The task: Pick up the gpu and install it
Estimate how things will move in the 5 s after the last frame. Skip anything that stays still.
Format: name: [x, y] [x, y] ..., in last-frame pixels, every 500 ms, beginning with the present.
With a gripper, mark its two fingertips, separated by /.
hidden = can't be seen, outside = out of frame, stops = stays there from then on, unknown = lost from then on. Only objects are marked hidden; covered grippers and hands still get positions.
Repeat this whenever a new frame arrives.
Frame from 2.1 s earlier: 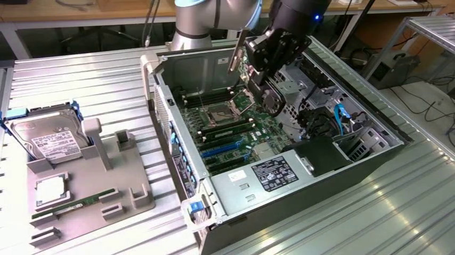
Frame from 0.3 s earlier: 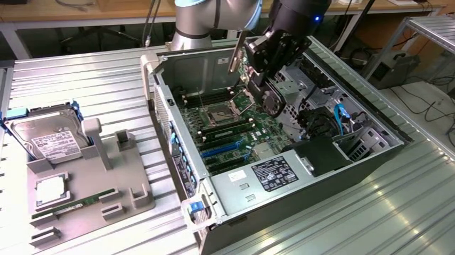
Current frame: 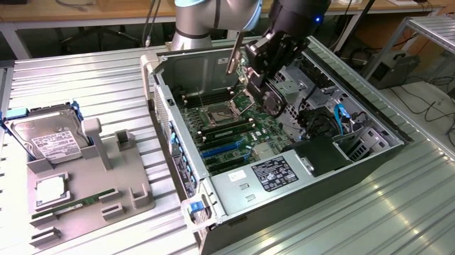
graphics card with black fan: [257, 81] [256, 83] [256, 84] [255, 86] [254, 88] [253, 89] [253, 91] [252, 92] [252, 94] [252, 96] [252, 98]
gripper: [265, 82]/[259, 84] [264, 83]/[259, 86] [264, 84]/[259, 88] [263, 85]/[259, 89] [262, 86]/[259, 91] [262, 87]/[259, 92] [261, 88]/[260, 93] [261, 89]/[260, 95] [260, 91]/[260, 96] stops

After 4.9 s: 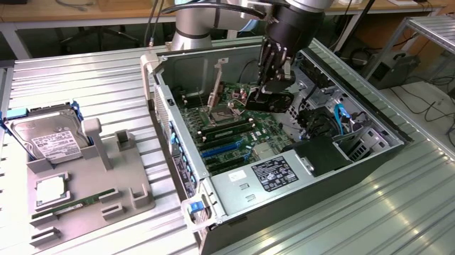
graphics card with black fan: [252, 98] [252, 100] [251, 102] [249, 104] [244, 107] [236, 112] [232, 115] [230, 117] stops
gripper: [260, 94]/[261, 99] [259, 95]/[262, 101] [259, 96]/[262, 102] [258, 98]/[262, 104] [250, 102]/[254, 108] [242, 107]/[245, 113] [238, 111]/[241, 117] [235, 115]/[239, 121] stops

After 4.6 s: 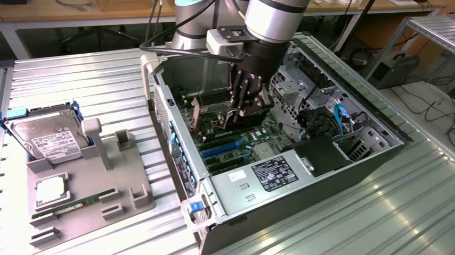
graphics card with black fan: [229, 119] [229, 120] [229, 122] [229, 124] [228, 127] [226, 129] [225, 131] [224, 133] [222, 136] stops
gripper: [235, 115]/[239, 121] [235, 115]/[239, 121] [236, 117]/[239, 123] [236, 120]/[239, 126] [234, 123]/[238, 129] [233, 125]/[236, 131] [231, 128]/[235, 134] [230, 131]/[233, 137] stops

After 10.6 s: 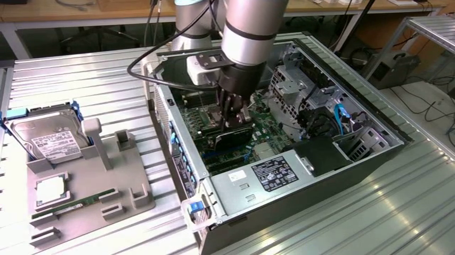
gripper: [224, 127]/[228, 133] [223, 130]/[223, 130] [221, 133]/[221, 133] [221, 134]/[221, 134] [221, 134]/[221, 134] [221, 134]/[221, 134] [221, 135]/[221, 135] [221, 135]/[221, 135] [221, 135]/[221, 135] [222, 129]/[222, 130] [224, 123]/[224, 123]

